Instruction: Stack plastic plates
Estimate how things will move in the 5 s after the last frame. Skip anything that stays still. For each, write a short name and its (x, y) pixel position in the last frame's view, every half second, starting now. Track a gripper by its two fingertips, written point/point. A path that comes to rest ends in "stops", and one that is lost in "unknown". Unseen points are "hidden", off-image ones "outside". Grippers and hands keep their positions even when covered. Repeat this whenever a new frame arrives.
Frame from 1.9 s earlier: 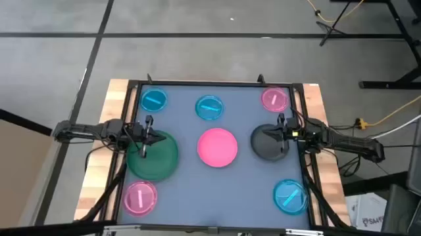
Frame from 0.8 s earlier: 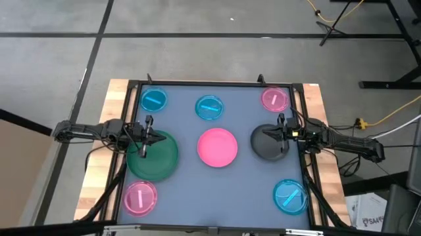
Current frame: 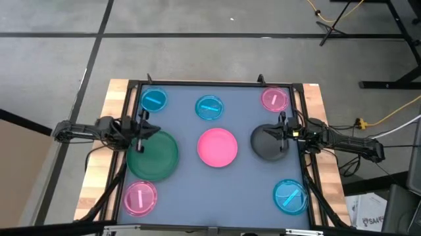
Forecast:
large green plate: (152, 155) (152, 155) (152, 155) (152, 155) (152, 155) (152, 155) (152, 155) (152, 155) (159, 154) (184, 158) (208, 177)
robot's left gripper: (160, 127)/(160, 127) (167, 119)/(167, 119) (187, 128)/(187, 128) (198, 136)/(198, 136) (193, 140)/(193, 147) (183, 163)/(183, 170) (166, 172)/(169, 179) (166, 171)/(169, 178) (168, 173)/(168, 173) (192, 180)/(192, 181) (204, 198)/(204, 198)

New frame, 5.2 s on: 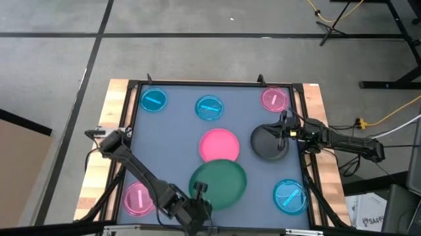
robot's left gripper: (208, 210)/(208, 210) (207, 215)/(207, 216) (206, 211)/(206, 211) (206, 209)/(204, 214) (206, 197)/(205, 202) (215, 153)/(214, 158) (208, 130)/(208, 135) (203, 122)/(205, 126) (201, 128)/(206, 133) (206, 132)/(208, 135) (210, 131)/(210, 131)

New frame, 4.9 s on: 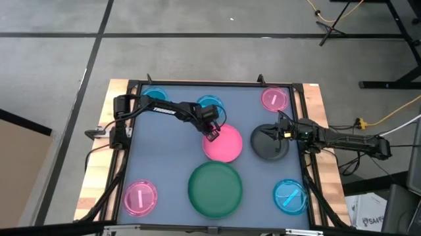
opaque pink plate: (222, 143) (222, 136) (220, 161) (217, 186) stops
dark gray plate: (270, 142) (270, 142) (270, 142) (270, 142) (270, 142) (270, 142) (270, 142) (269, 140) (269, 138) (263, 140) (250, 149)
robot's left gripper: (210, 132)/(210, 132) (214, 120)/(214, 120) (216, 129)/(216, 129) (217, 164)/(217, 165) (214, 168)/(214, 171) (208, 168)/(207, 173) (203, 162)/(204, 167) (202, 162)/(202, 167) (201, 163)/(202, 168) (201, 162)/(202, 167) (199, 167)/(199, 172)
robot's right gripper: (260, 130)/(260, 130) (260, 130)/(260, 130) (260, 130)/(260, 130) (260, 130)/(260, 130) (260, 129)/(260, 129) (259, 133)/(259, 128) (252, 152)/(251, 146) (258, 158)/(260, 152) (260, 158)/(262, 152) (260, 154)/(260, 154) (249, 168)/(249, 168)

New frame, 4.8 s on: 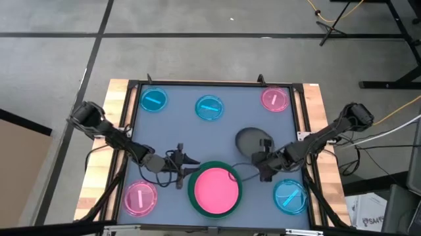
dark gray plate: (255, 144) (243, 157) (232, 171) (220, 184) stops
robot's left gripper: (201, 164)/(201, 169) (196, 169)/(196, 174) (194, 169)/(194, 175) (194, 169)/(194, 174) (195, 167)/(195, 172) (203, 143)/(204, 147) (200, 119)/(202, 125) (201, 114)/(202, 121) (203, 115)/(202, 122) (202, 116)/(202, 117) (206, 122)/(206, 122)
robot's right gripper: (253, 161)/(253, 161) (241, 188)/(241, 188) (236, 203)/(236, 203) (234, 200)/(233, 199) (235, 201)/(232, 195) (239, 183)/(236, 177) (239, 174)/(236, 168) (236, 166)/(235, 160) (235, 164)/(235, 158) stops

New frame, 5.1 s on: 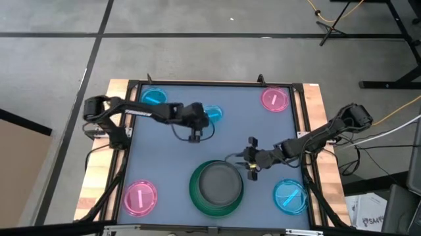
translucent blue plate: (209, 115) (214, 139) (221, 170) (219, 179) (218, 184) stops
translucent pink plate: (140, 198) (140, 198) (140, 198) (140, 198) (140, 198) (140, 198) (140, 198) (140, 198) (140, 197) (141, 193) (145, 188)
robot's left gripper: (207, 126)/(207, 126) (210, 153)/(210, 153) (218, 188)/(218, 188) (216, 200)/(216, 200) (215, 199)/(214, 204) (198, 211)/(198, 218) (167, 210)/(170, 215) (149, 205)/(153, 209) (151, 204)/(155, 208) (151, 202)/(153, 204) (153, 202)/(153, 202)
robot's right gripper: (236, 163)/(236, 157) (245, 180)/(245, 174) (255, 194)/(254, 187) stops

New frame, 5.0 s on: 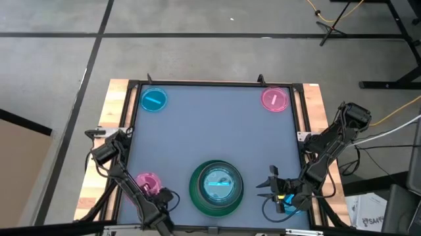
translucent pink plate: (145, 188) (166, 184) (183, 176) (197, 180) (211, 183) stops
robot's left gripper: (153, 202)/(153, 202) (169, 198)/(169, 198) (184, 192)/(184, 192) (207, 195)/(207, 195) (214, 200)/(214, 200) (211, 197)/(211, 198) (210, 198)/(209, 203) (200, 168)/(200, 172) (180, 133)/(182, 137) (170, 111)/(172, 114) (164, 103)/(166, 106)
robot's right gripper: (257, 194)/(257, 188) (257, 194)/(257, 188) (257, 194)/(257, 188) (257, 193)/(256, 187) (256, 192)/(256, 185) (256, 192)/(256, 185) (255, 190)/(255, 183) (250, 176)/(252, 170) (244, 165)/(246, 159) (244, 150)/(246, 144) (245, 141)/(248, 136)

